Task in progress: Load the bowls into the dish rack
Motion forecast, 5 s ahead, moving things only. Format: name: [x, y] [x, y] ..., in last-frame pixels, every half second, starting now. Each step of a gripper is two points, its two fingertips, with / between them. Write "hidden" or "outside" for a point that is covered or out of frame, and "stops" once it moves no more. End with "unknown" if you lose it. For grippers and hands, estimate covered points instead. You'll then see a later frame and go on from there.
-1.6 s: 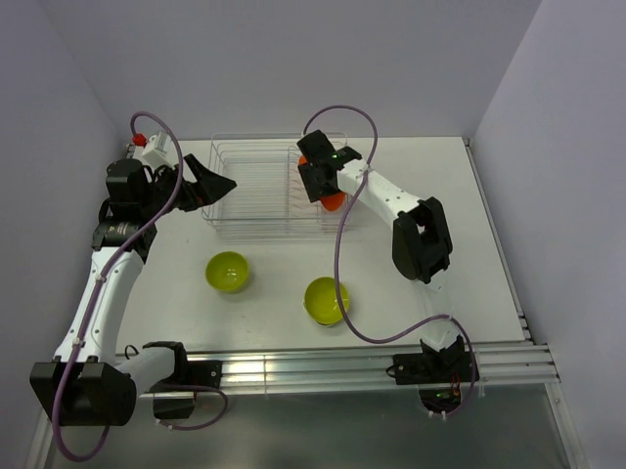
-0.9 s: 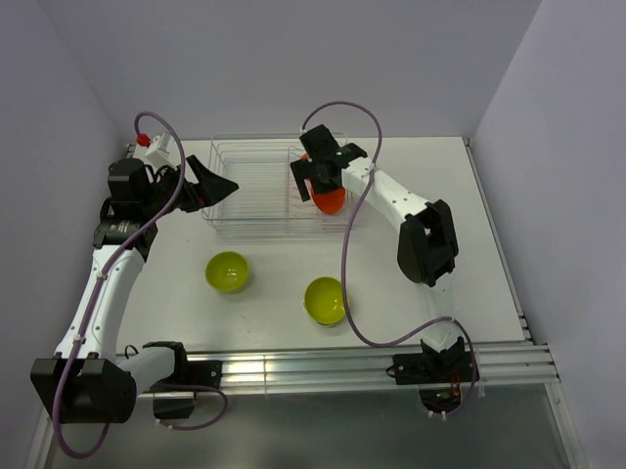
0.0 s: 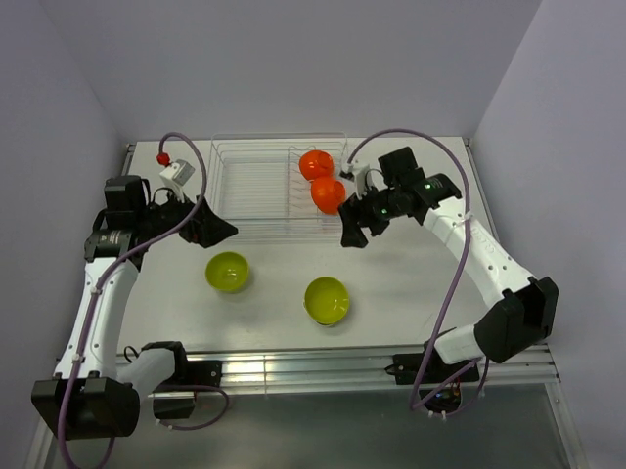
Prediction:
round green bowl: [327, 300] [327, 300] [327, 300] [325, 299] [316, 295] [304, 245] [295, 209] [292, 203] stops
robot's left gripper: [216, 218]/[236, 228] [219, 231]/[237, 245] [220, 232]/[237, 246] [220, 232]/[237, 246] [220, 230]/[237, 243] [219, 217]/[237, 220] [250, 204]/[263, 199] [267, 201]/[277, 195] [269, 202]/[280, 195] [272, 208]/[283, 200] [273, 208]/[283, 200]
robot's right gripper: [342, 243]/[360, 225] [335, 277]/[342, 263] [326, 284]/[331, 270] [328, 279]/[328, 278] [323, 279]/[323, 279] [305, 232]/[305, 232] [305, 199]/[305, 199] stops

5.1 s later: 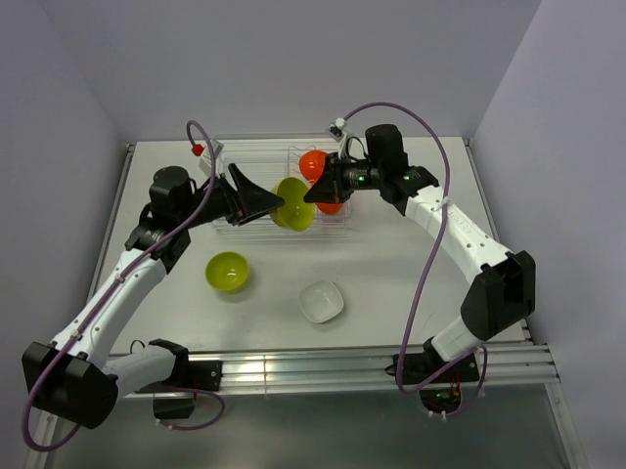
round green bowl: [292, 203] [291, 205] [292, 206] [292, 206] [287, 207] [272, 196] [244, 162] [236, 160] [241, 165] hidden hidden
robot's left gripper: [273, 208]/[283, 200] [273, 210]/[284, 201] [274, 210]/[282, 203] [274, 210]/[282, 203] [269, 212]/[278, 204] [254, 200]/[267, 193] [229, 162]/[249, 159] [226, 162]/[248, 162] [235, 160]/[256, 165] [236, 164]/[255, 172] [233, 166]/[250, 175]
robot's right gripper: [304, 198]/[304, 198] [304, 199]/[304, 199] [305, 200]/[305, 200] [303, 201]/[305, 200] [296, 201]/[308, 193] [303, 184]/[318, 176] [313, 176]/[332, 168] [318, 173]/[338, 167] [320, 174]/[340, 167] [323, 177]/[343, 171] [323, 182]/[343, 176]

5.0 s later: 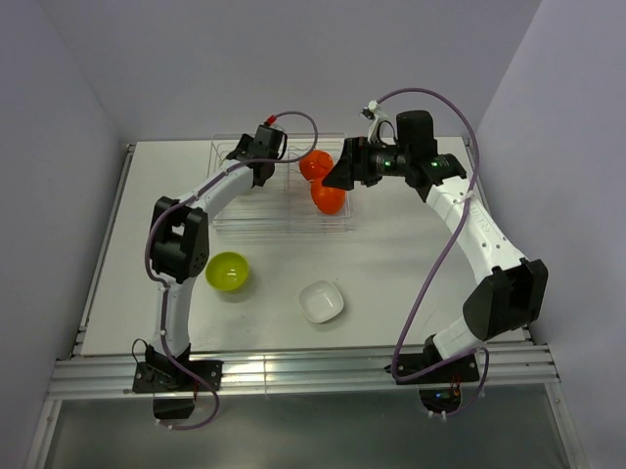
robot's left gripper: [233, 165]/[250, 175] [234, 164]/[251, 174] [231, 166]/[248, 176] [230, 167]/[250, 179] [231, 163]/[257, 177] [246, 159]/[275, 172] [235, 139]/[265, 148] [214, 180]/[240, 190] [215, 204]/[240, 212] [220, 210]/[242, 217] [222, 212]/[244, 220]
robot's right gripper: [323, 182]/[343, 176] [324, 182]/[344, 177] [324, 183]/[344, 177] [324, 184]/[344, 178] [326, 184]/[346, 178] [334, 190]/[354, 182] [354, 220]/[371, 204] [343, 283]/[354, 264] [333, 291]/[341, 280] [333, 298]/[338, 293] [326, 293]/[326, 293]

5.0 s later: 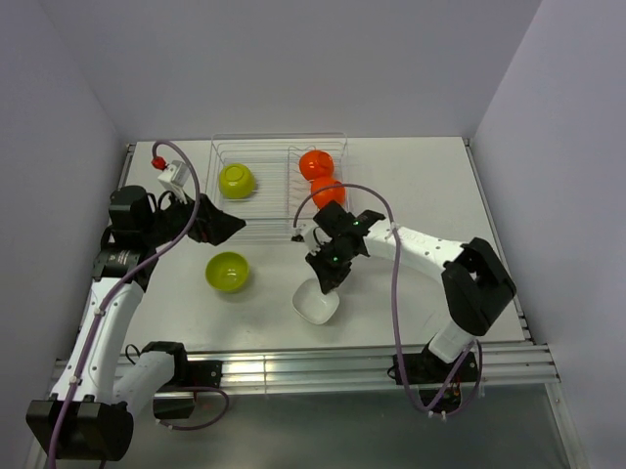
square green bowl with white interior: [316, 301] [298, 250] [308, 206] [319, 189] [319, 189] [320, 189] [320, 190] [310, 189] [284, 185] [260, 173] [257, 162]
robot's left gripper: [223, 213]/[244, 221] [229, 201]/[246, 210] [261, 192]/[273, 198] [294, 197]/[303, 198] [302, 192]/[315, 193] [304, 193]/[314, 193] [304, 196]/[314, 195] [301, 195]/[312, 195] [278, 193]/[291, 192] [247, 175]/[265, 180] [247, 158]/[258, 176]
robot's right gripper: [324, 291]/[324, 291] [306, 240]/[306, 240] [315, 202]/[315, 202] [326, 189]/[326, 189] [327, 187]/[327, 187] [327, 188]/[327, 188] [324, 190]/[329, 189] [318, 193]/[334, 188] [319, 193]/[337, 189] [325, 194]/[344, 189] [327, 195]/[346, 190]

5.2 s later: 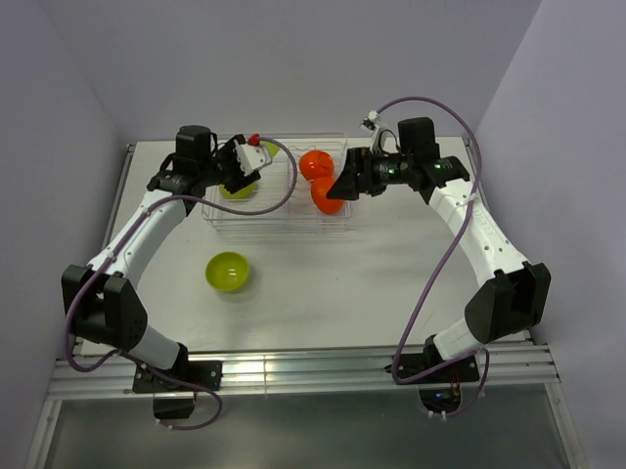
robot's left gripper: [247, 155]/[256, 175] [254, 157]/[261, 175] [259, 156]/[265, 174] [260, 162]/[266, 179] [262, 162]/[267, 179] [262, 163]/[268, 180] [263, 165]/[268, 182] [264, 163]/[270, 180] [265, 164]/[271, 184] [267, 165]/[274, 186] [263, 146]/[275, 172]
robot's right gripper: [328, 194]/[347, 189] [340, 187]/[360, 184] [344, 186]/[364, 185] [345, 188]/[365, 187] [345, 189]/[365, 187] [346, 189]/[366, 188] [346, 189]/[366, 188] [346, 190]/[366, 189] [346, 190]/[366, 189] stops

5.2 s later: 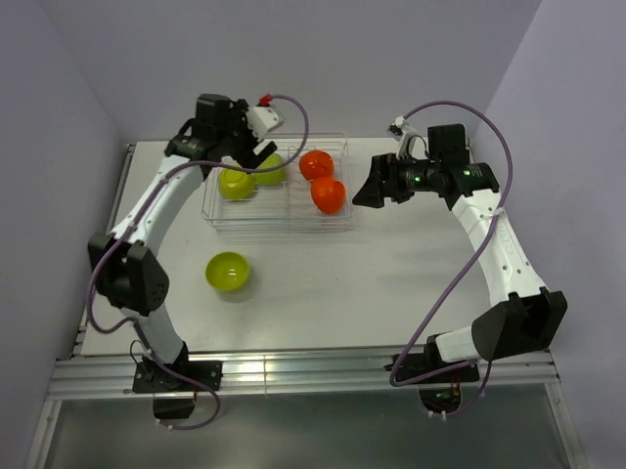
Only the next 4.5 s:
round green bowl: [227, 272] [227, 272] [227, 272] [227, 272] [243, 259] [271, 236] [292, 219] [302, 212] [308, 210] [310, 209]
robot's left gripper: [246, 131]/[265, 158] [195, 190]/[220, 215] [198, 244]/[218, 259] [203, 258]/[216, 267] [225, 263]/[228, 265] [264, 254]/[264, 254] [281, 196]/[281, 196] [289, 197]/[289, 197] stops
robot's right gripper: [354, 200]/[375, 193] [362, 211]/[384, 199] [366, 221]/[389, 208] [367, 221]/[390, 208] [364, 216]/[388, 206] [358, 207]/[382, 202] [355, 197]/[379, 195] [338, 195]/[360, 191] [326, 196]/[345, 192] [325, 203]/[332, 201]

